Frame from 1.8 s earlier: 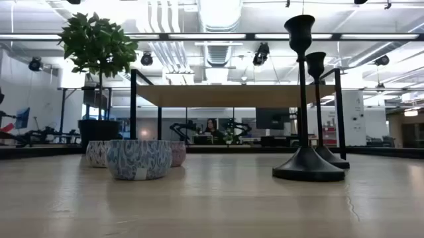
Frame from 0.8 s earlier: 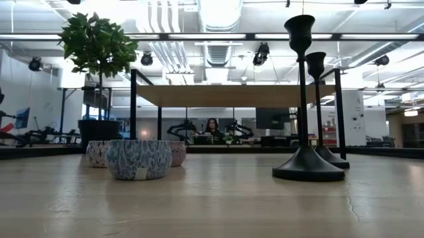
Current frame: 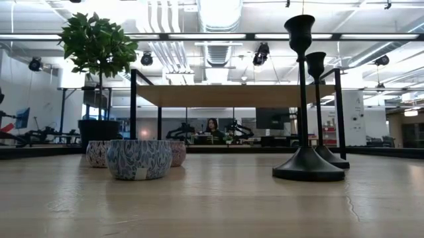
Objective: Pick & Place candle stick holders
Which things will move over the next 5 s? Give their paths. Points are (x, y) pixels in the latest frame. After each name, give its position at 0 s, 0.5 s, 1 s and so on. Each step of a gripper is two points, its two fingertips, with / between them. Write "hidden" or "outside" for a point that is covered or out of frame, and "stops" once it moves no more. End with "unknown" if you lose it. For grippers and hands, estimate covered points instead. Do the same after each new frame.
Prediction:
robot's right gripper: outside outside outside outside outside outside/(371, 2) outside outside (346, 10)/(346, 25) (353, 53)/(352, 64) (365, 83)/(362, 92)

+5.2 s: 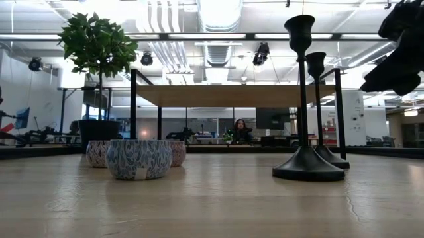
robot's right gripper: (366, 81)/(361, 90) (405, 93)/(392, 102) outside outside outside outside outside outside outside outside outside

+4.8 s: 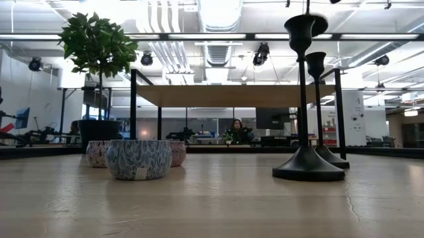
black candlestick holder: (309, 11) (290, 20) (274, 27) (276, 45) (276, 52) (283, 53) (283, 56) (282, 60) (283, 62) stops
robot's right gripper: outside outside (276, 10)/(276, 10) (275, 38)/(275, 38) (272, 47)/(272, 47) (280, 48)/(280, 48) (280, 51)/(280, 51) (279, 57)/(279, 57) (280, 59)/(280, 59) (281, 60)/(281, 60) (281, 61)/(282, 62)

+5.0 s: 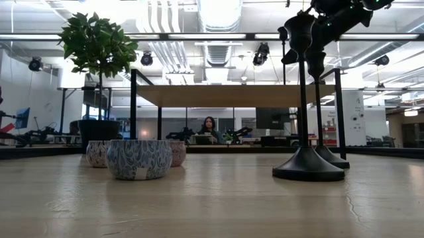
robot's right gripper: (281, 61)/(282, 62) (281, 60)/(282, 62) (285, 58)/(286, 60) (309, 51)/(310, 54) (356, 16)/(349, 27) outside outside outside outside (330, 37)/(330, 37) (347, 62)/(346, 70)

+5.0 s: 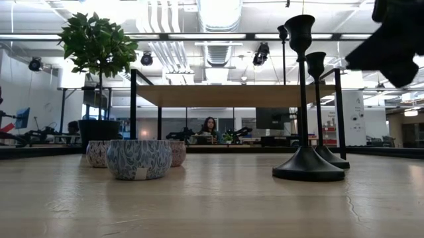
black candlestick holder: (320, 112) (320, 112) (320, 112) (320, 112) (320, 112) (320, 111) (319, 111) (316, 84) (313, 60) (308, 49) (303, 37)
robot's right gripper: (347, 62)/(346, 70) (346, 82)/(343, 93) (337, 89)/(335, 96) (319, 98)/(320, 102) (312, 93)/(313, 96) (311, 95)/(311, 96) (310, 95)/(311, 95) (308, 76)/(308, 76) (309, 38)/(309, 38) outside (299, 3)/(299, 3)

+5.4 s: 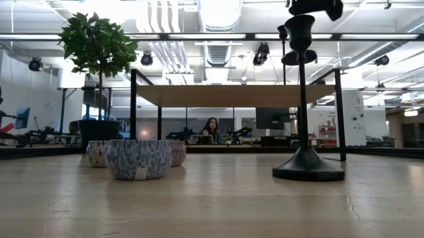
black candlestick holder: (299, 28) (289, 40) (278, 51) (269, 59) (266, 62) stops
robot's right gripper: (291, 12)/(291, 13) (281, 23)/(281, 23) (273, 40)/(273, 40) (263, 50)/(263, 50) (262, 52)/(262, 52) (261, 53)/(261, 54) (261, 53)/(262, 56) (262, 54)/(263, 58) (274, 51)/(275, 55) (294, 43)/(293, 48) (312, 11)/(308, 19)

